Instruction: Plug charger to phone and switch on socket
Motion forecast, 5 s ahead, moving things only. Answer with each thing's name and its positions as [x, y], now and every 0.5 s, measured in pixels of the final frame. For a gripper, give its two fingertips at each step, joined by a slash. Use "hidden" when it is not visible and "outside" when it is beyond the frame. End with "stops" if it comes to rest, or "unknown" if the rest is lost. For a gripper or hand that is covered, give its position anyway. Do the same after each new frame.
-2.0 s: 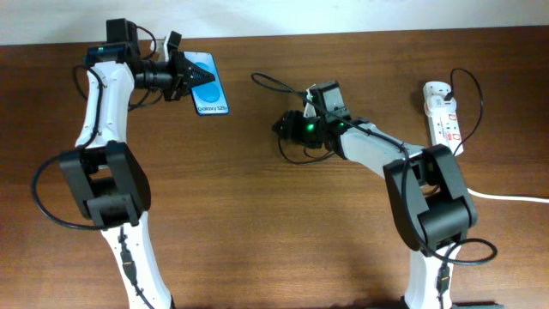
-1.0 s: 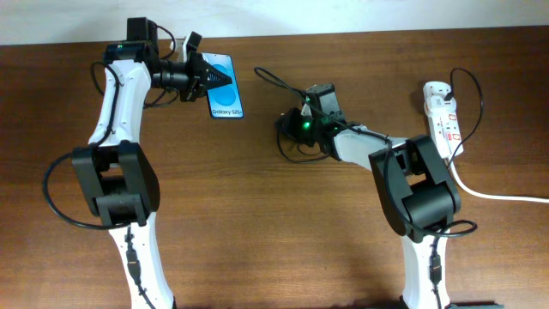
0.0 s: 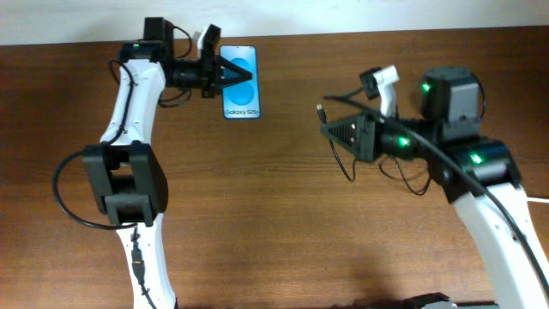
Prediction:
blue-screen Galaxy phone: [240, 82] [259, 78] [274, 68] [287, 56] [293, 56] [299, 59] [302, 61] [302, 62] [303, 62] stops
black charger cable: [407, 153] [404, 162] [397, 159] [394, 155] [396, 153] stops
robot's left gripper: [251, 75]/[251, 75] [268, 74]/[268, 73] [291, 58]/[291, 57] [296, 51]/[296, 50] [304, 50]/[304, 50] [313, 55]/[313, 54] [314, 56]/[314, 55] stops
robot's right gripper: [324, 130]/[325, 129] [313, 151]/[313, 151] [284, 143]/[284, 143] [289, 128]/[289, 128] [293, 122]/[293, 122] [296, 120]/[296, 120] stops

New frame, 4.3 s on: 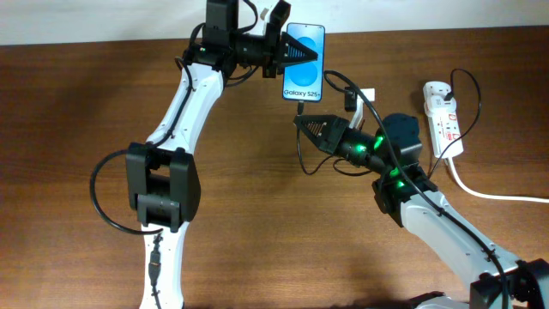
blue-screen Galaxy phone: [304, 63] [306, 63] [308, 64] [310, 64] [312, 65] [314, 66] [315, 67] [316, 67] [320, 72] [310, 70] [285, 96]
robot's left gripper: [316, 57]/[316, 57] [316, 58]/[316, 57] [320, 59]/[320, 58] [323, 60]/[323, 59] [325, 62]/[325, 62] [327, 63]/[328, 63] [328, 63]/[328, 62] [329, 63]/[329, 62] [332, 66]/[332, 65] [326, 66]/[326, 65] [297, 92]/[297, 92]
robot's right gripper: [298, 118]/[298, 118] [300, 119]/[300, 119] [300, 119]/[301, 119] [303, 120]/[303, 120] [303, 123]/[303, 123] [305, 123]/[305, 123] [307, 123]/[307, 123] [308, 122]/[308, 122] [315, 116]/[317, 117] [323, 107]/[327, 110] [321, 115]/[327, 119]

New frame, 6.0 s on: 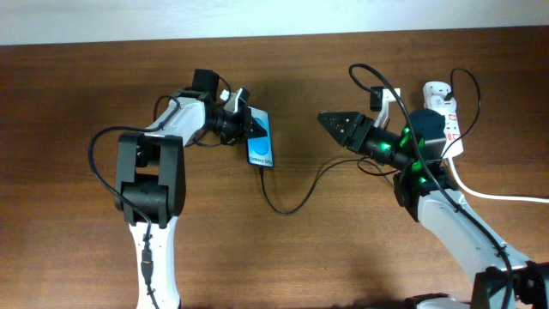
robot's left gripper: [265, 135]/[266, 134] [261, 136]/[270, 131] [251, 137]/[265, 130] [236, 139]/[252, 133] [211, 140]/[229, 137] [195, 91]/[217, 87] [180, 78]/[224, 70] stops
robot's right gripper: [320, 116]/[327, 120] [320, 116]/[327, 121] [320, 116]/[327, 121] [320, 117]/[327, 121] [320, 117]/[327, 121] [314, 122]/[330, 127] [340, 117]/[376, 123] [468, 89]/[515, 113] outside [525, 96]/[547, 129] [486, 107]/[513, 134]

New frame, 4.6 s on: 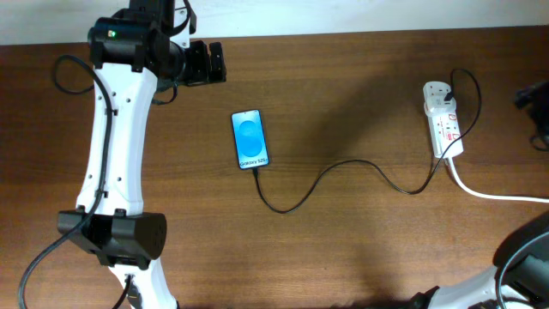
robot's right gripper: [515, 94]/[539, 125] [484, 109]/[511, 137] [470, 112]/[501, 136] [459, 118]/[491, 139] [456, 114]/[486, 136] [453, 114]/[481, 138] [453, 116]/[480, 140] stops

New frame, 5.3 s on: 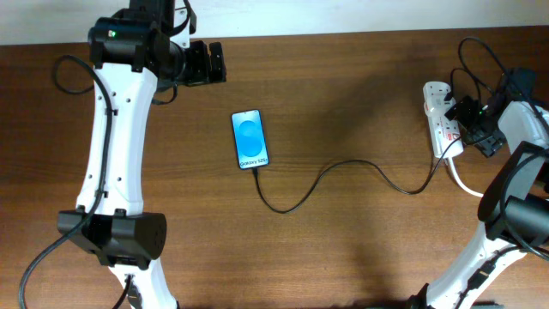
robot's right gripper: [448, 118]/[475, 144] [451, 119]/[477, 146] [453, 115]/[477, 142] [453, 114]/[478, 141] [455, 113]/[480, 139] [453, 115]/[480, 140] [452, 115]/[479, 140] [450, 117]/[478, 142] [451, 117]/[479, 142] [524, 87]/outside [468, 20]/[516, 37]

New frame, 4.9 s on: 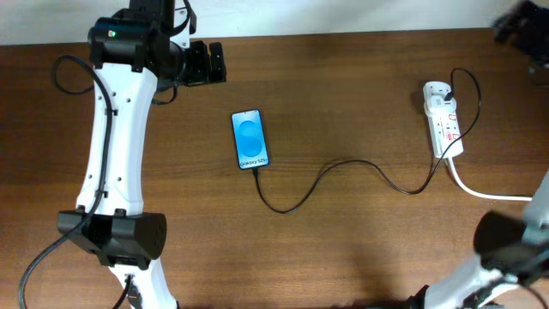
robot's right gripper: [490, 24]/[533, 46] [411, 78]/[463, 80] [411, 92]/[463, 94] [369, 99]/[421, 80] [404, 104]/[465, 88] [392, 153]/[446, 140] [382, 181]/[431, 169] [375, 188]/[420, 177] [372, 192]/[417, 180] stops

